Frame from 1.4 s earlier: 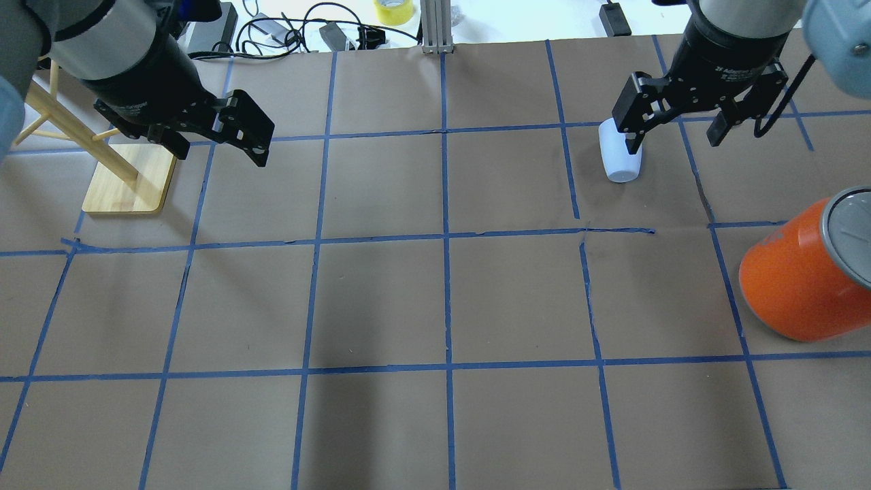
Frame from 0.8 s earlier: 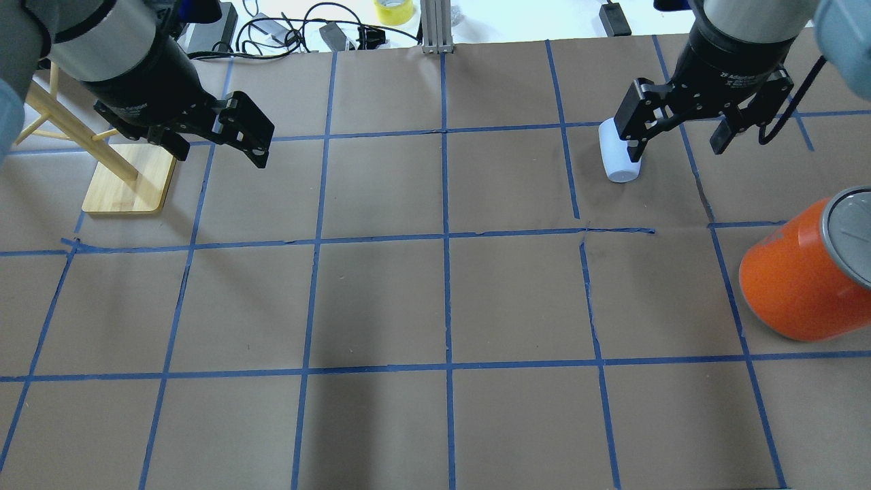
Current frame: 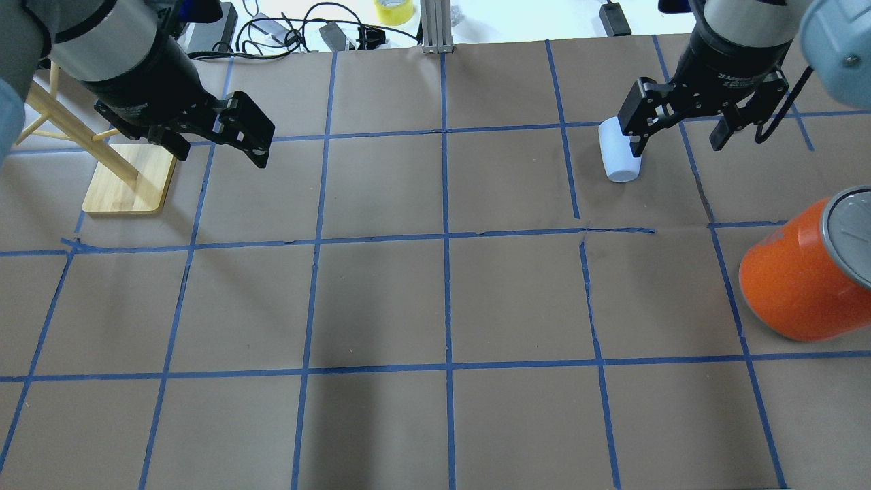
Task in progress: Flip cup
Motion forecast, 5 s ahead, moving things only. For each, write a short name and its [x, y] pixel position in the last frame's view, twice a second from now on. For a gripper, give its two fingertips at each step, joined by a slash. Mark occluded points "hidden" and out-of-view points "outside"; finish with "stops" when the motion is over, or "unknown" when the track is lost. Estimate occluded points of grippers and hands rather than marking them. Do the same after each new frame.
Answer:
light blue cup: [621, 150] [621, 150] [621, 150] [621, 150] [621, 150] [622, 149] [599, 127] [517, 119] [440, 144] [401, 187] hidden
robot's right gripper: [637, 150]/[711, 145] [623, 153]/[689, 148] [616, 141]/[673, 139] [605, 139]/[654, 138] [598, 153]/[643, 152] [601, 159]/[638, 158] [596, 133]/[634, 130] [508, 131]/[542, 113] [432, 179]/[448, 145] [408, 214]/[408, 178] [397, 221]/[392, 185]

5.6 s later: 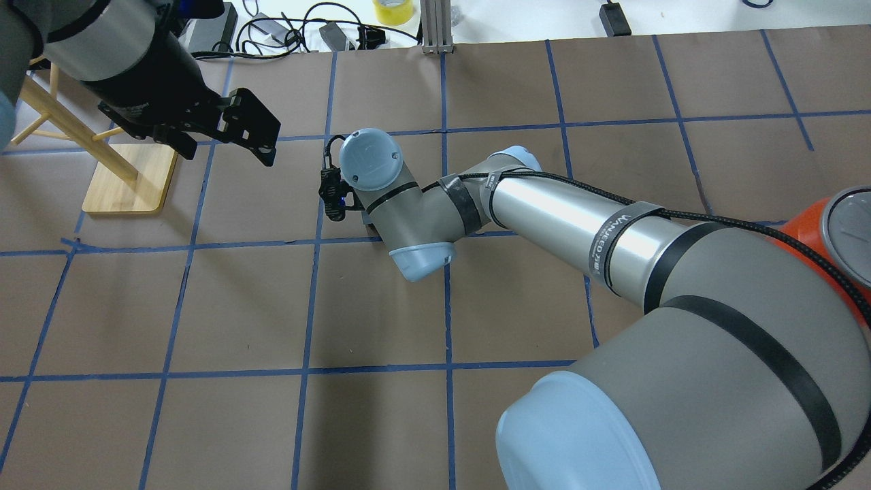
light blue cup: hidden [389, 204] [389, 204] [389, 204] [389, 204] [389, 204] [389, 204] [389, 204] [384, 198] [376, 176] [337, 133]
robot's left gripper: [200, 155]/[271, 159] [200, 155]/[272, 159] [203, 161]/[272, 164] [218, 151]/[274, 143] [280, 158]/[320, 140] [331, 190]/[360, 166] [352, 205]/[377, 178] [363, 212]/[384, 186] [384, 194]/[388, 188] [384, 163]/[386, 159] [350, 115]/[353, 113]
robot's right gripper: [396, 222]/[390, 184] [391, 212]/[391, 165] [417, 180]/[448, 139] [496, 161]/[549, 138] [519, 173]/[582, 161] [518, 124]/[585, 118] [558, 104]/[627, 102] [618, 101]/[692, 97] [630, 136]/[708, 132] [622, 146]/[698, 143] [632, 149]/[709, 144]

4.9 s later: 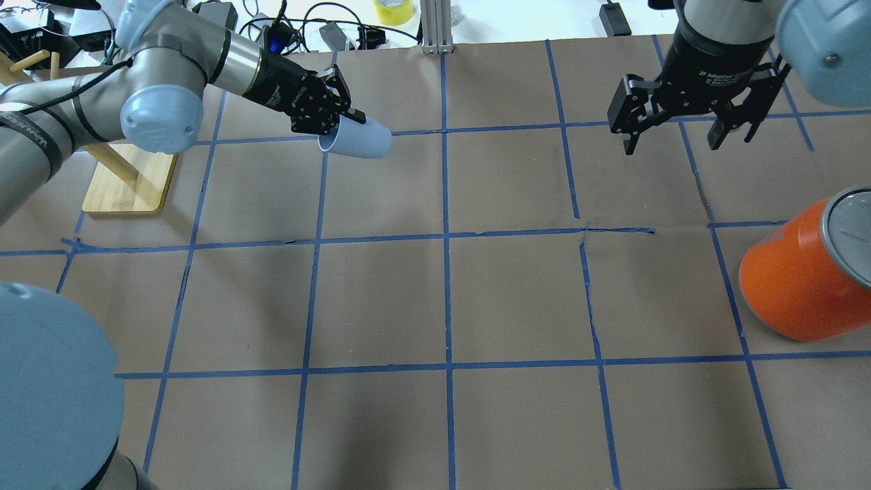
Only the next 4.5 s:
light blue cup: [355, 136] [296, 127] [266, 138] [253, 149] [249, 157] stops
robot's left gripper: [363, 124]/[365, 121] [307, 122]/[311, 122] [272, 142]/[276, 143] [271, 150]/[275, 150] [265, 162]/[269, 162] [263, 164]/[267, 165] [230, 127]/[266, 135] [193, 102]/[253, 113] [197, 119]/[268, 127] [208, 119]/[279, 126]

